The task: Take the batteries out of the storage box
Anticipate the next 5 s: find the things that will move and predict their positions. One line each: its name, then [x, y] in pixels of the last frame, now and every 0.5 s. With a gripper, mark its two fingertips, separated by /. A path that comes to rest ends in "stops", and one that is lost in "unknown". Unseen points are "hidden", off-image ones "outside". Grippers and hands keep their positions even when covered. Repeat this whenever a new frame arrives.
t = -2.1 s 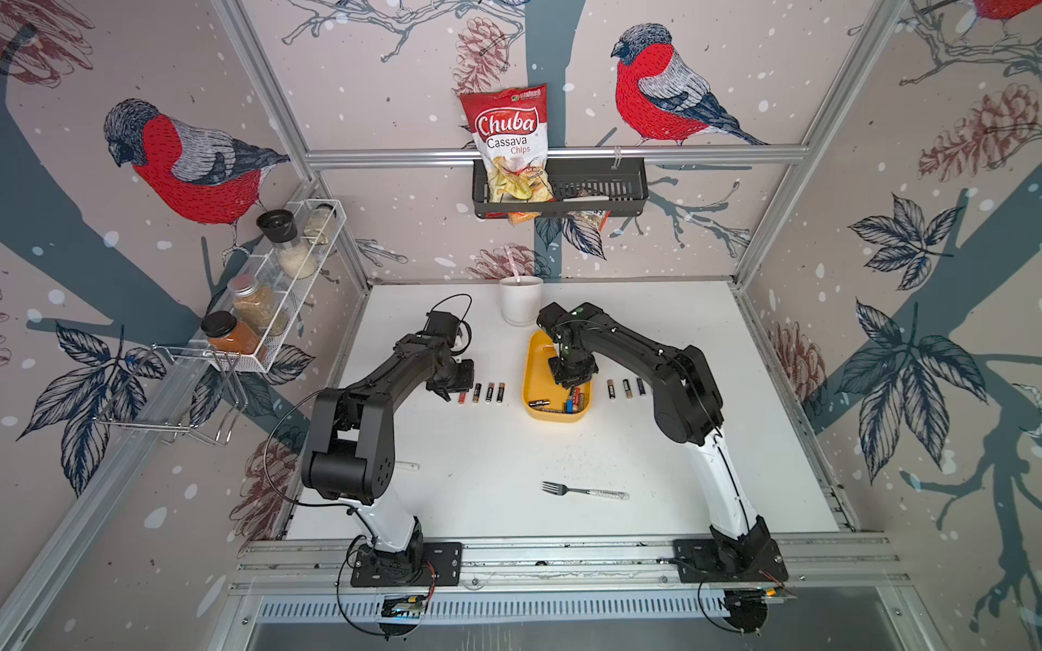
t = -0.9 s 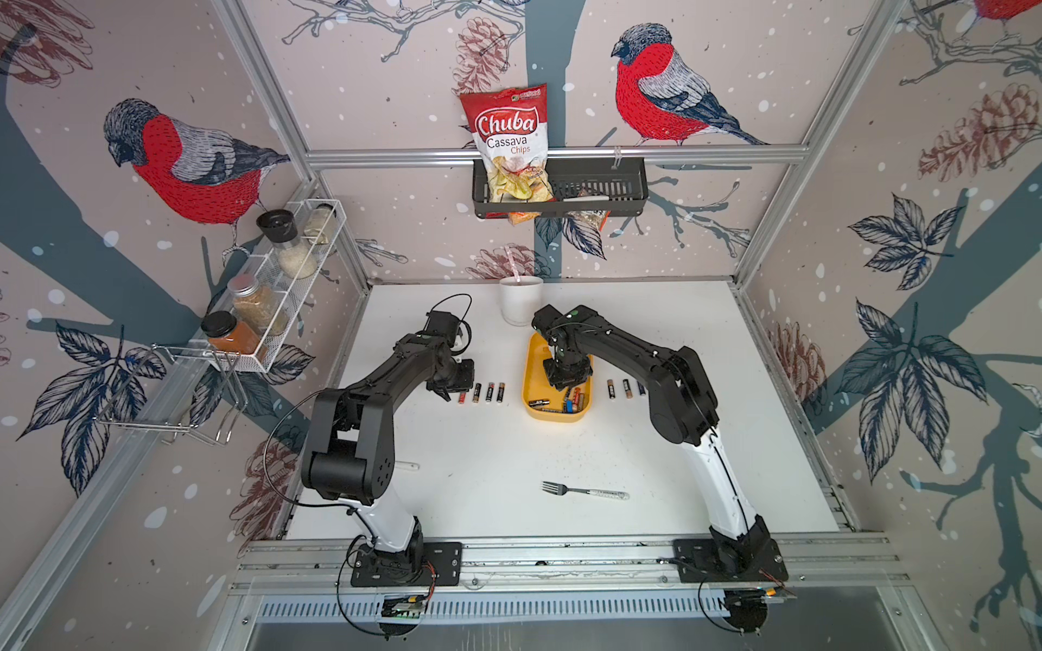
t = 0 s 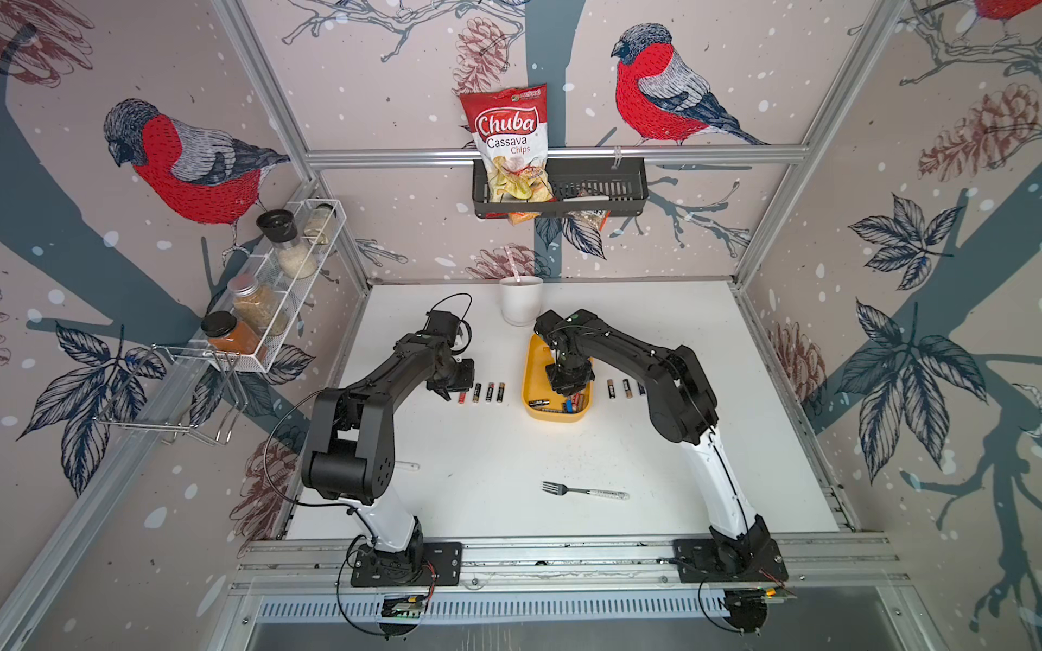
grey-green battery: [571, 397] [569, 385] [576, 366] [601, 360] [646, 371] [664, 383] stops
robot's right gripper: [564, 395]/[569, 393] [562, 384]/[567, 383] [569, 362]/[574, 361] [595, 356]/[600, 355] [645, 369]/[651, 369] [663, 381]/[669, 381] stops

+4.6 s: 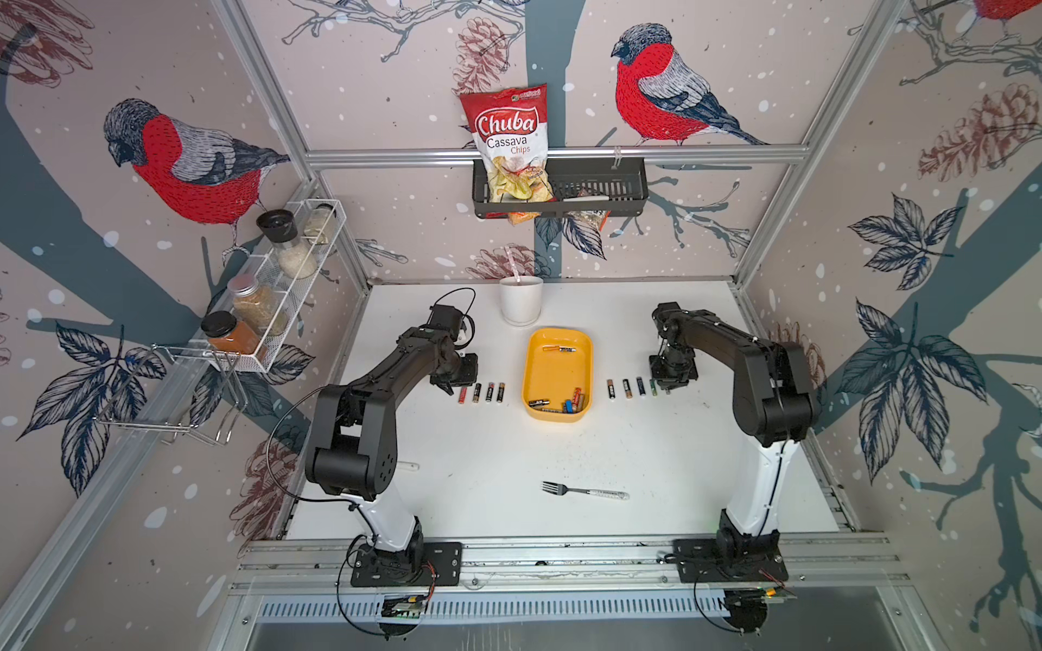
red battery: [576, 397] [576, 397] [576, 397] [576, 397] [576, 397] [573, 396] [566, 393] [557, 387] [539, 376] [502, 371] [462, 379]
robot's left gripper: [464, 381]/[474, 380] [472, 369]/[483, 369] [514, 360]/[525, 361] [558, 382]/[568, 384] [570, 388]/[580, 390] [572, 389]/[580, 391] [568, 391]/[572, 392] [560, 378]/[565, 379] [542, 367]/[547, 368] [505, 359]/[510, 359] [455, 374]/[460, 373]
robot's right gripper: [661, 388]/[670, 388] [661, 387]/[670, 387] [658, 379]/[667, 379] [655, 369]/[665, 369] [656, 368]/[665, 368] [657, 368]/[666, 368] [656, 365]/[666, 365] [652, 364]/[662, 364] [641, 360]/[650, 360] stops

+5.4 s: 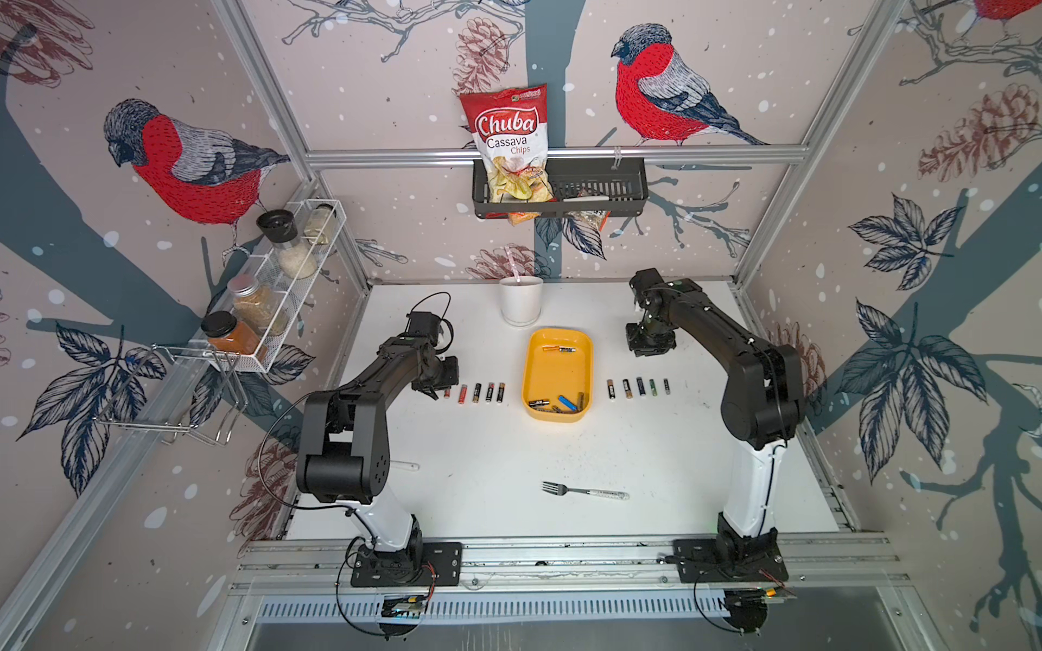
robot's right gripper: [636, 354]/[646, 354] [635, 355]/[644, 355] [635, 354]/[644, 354] [635, 355]/[644, 354] [636, 355]/[645, 355] [636, 355]/[645, 355] [636, 355]/[645, 354] [636, 355]/[646, 355] [637, 355]/[646, 355] [636, 354]/[646, 354] [602, 336]/[612, 335]

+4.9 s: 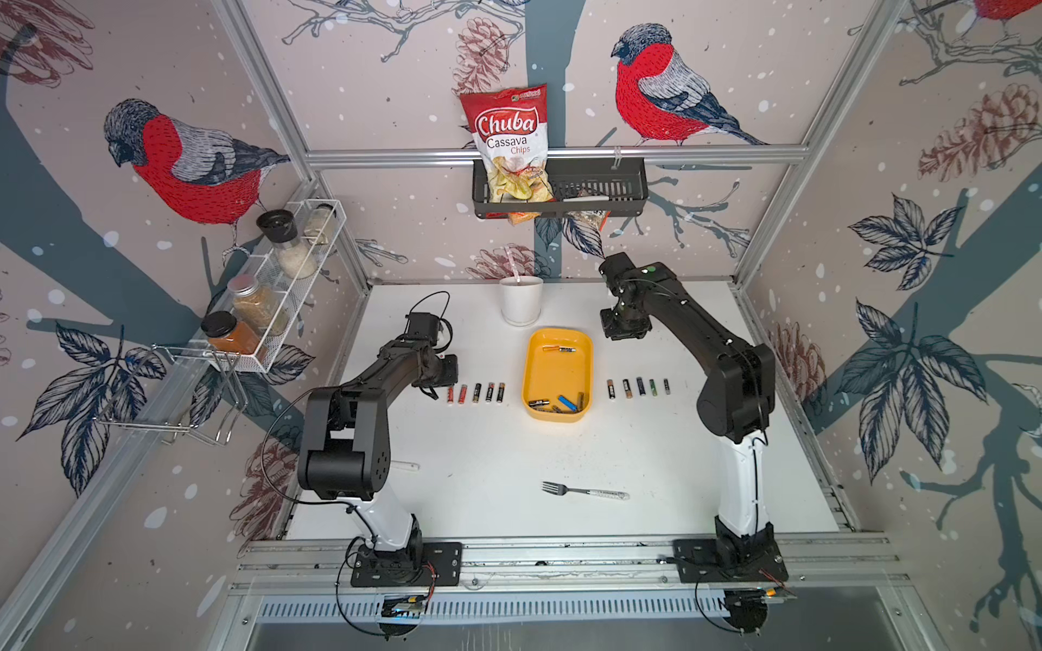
robot's right gripper: [612, 337]/[622, 336] [575, 346]/[585, 343] [561, 350]/[575, 344] [554, 349]/[570, 341] [551, 352]/[568, 345] [554, 358]/[567, 352] [558, 360]/[567, 357] [561, 360]/[566, 357] [563, 352]/[567, 351] [577, 348]/[582, 347] [622, 348]/[627, 348]

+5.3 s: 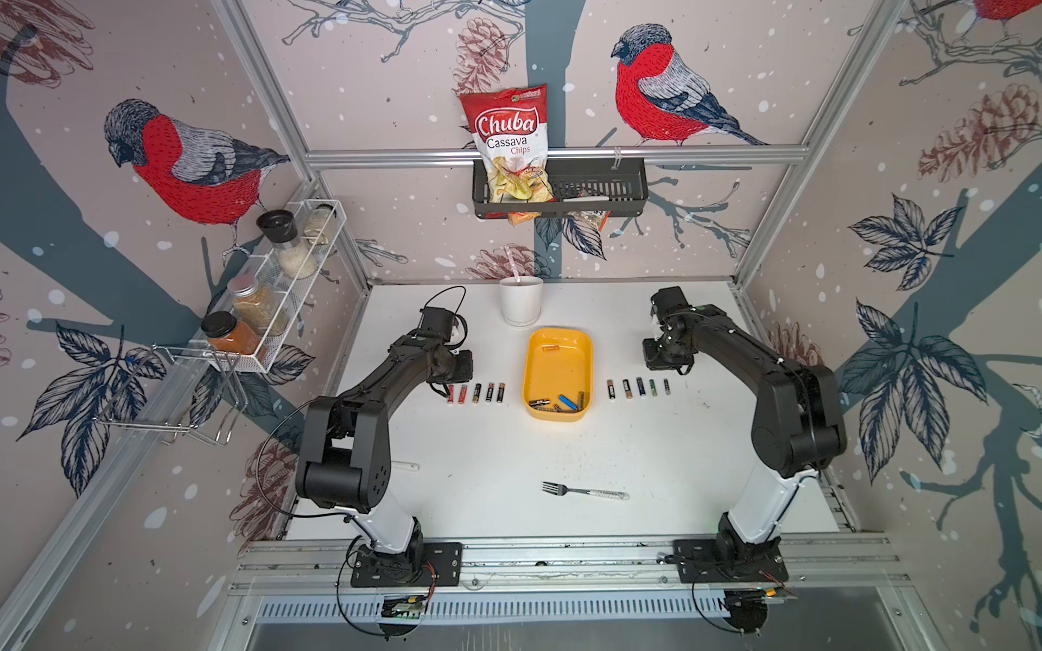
robot's left gripper: [459, 374]/[470, 373] [459, 374]/[470, 373] [459, 374]/[470, 373] [459, 374]/[470, 373] [459, 375]/[470, 374] [459, 373]/[470, 372] [461, 367]/[472, 366] [478, 345]/[489, 346] [527, 338]/[538, 341] [549, 345]/[559, 349] [550, 341]/[559, 346]
robot's right gripper: [655, 366]/[660, 365] [677, 379]/[682, 379] [677, 384]/[683, 384] [676, 388]/[682, 388] [675, 389]/[683, 389] [675, 389]/[684, 389] [674, 385]/[686, 385] [668, 373]/[681, 373] [654, 363]/[667, 362] stops

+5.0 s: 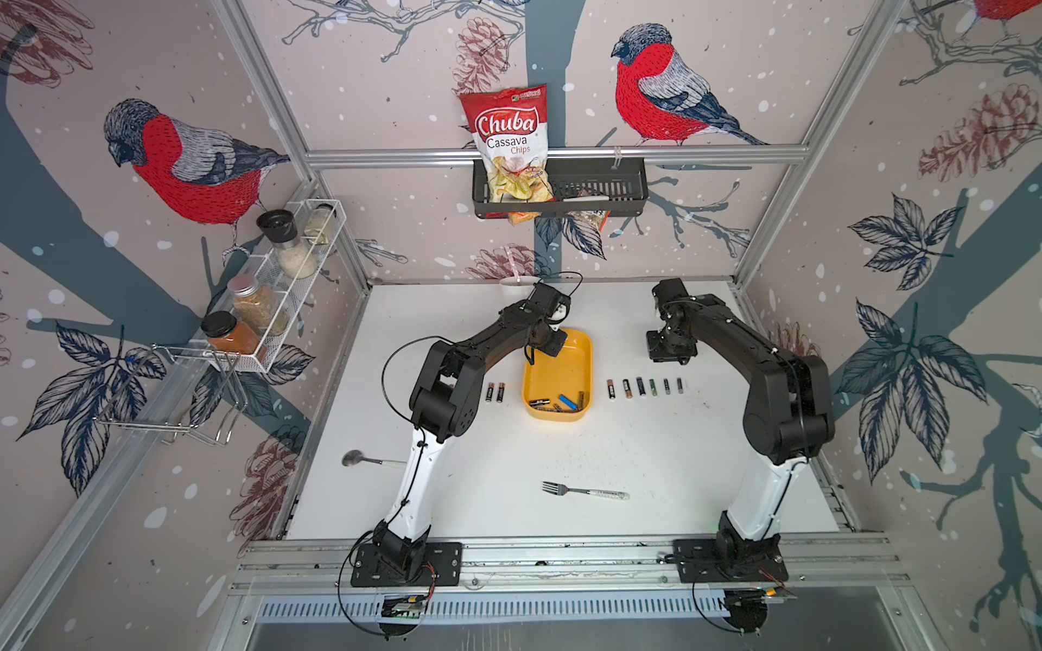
robot's left gripper: [550, 341]/[559, 346] [551, 343]/[560, 348] [550, 346]/[557, 350] [552, 348]/[555, 350] [553, 346]/[556, 348] [548, 350]/[552, 351] [519, 353]/[523, 354] [471, 362]/[475, 362] [437, 378]/[441, 377] [438, 388]/[442, 387] [435, 390]/[439, 389]

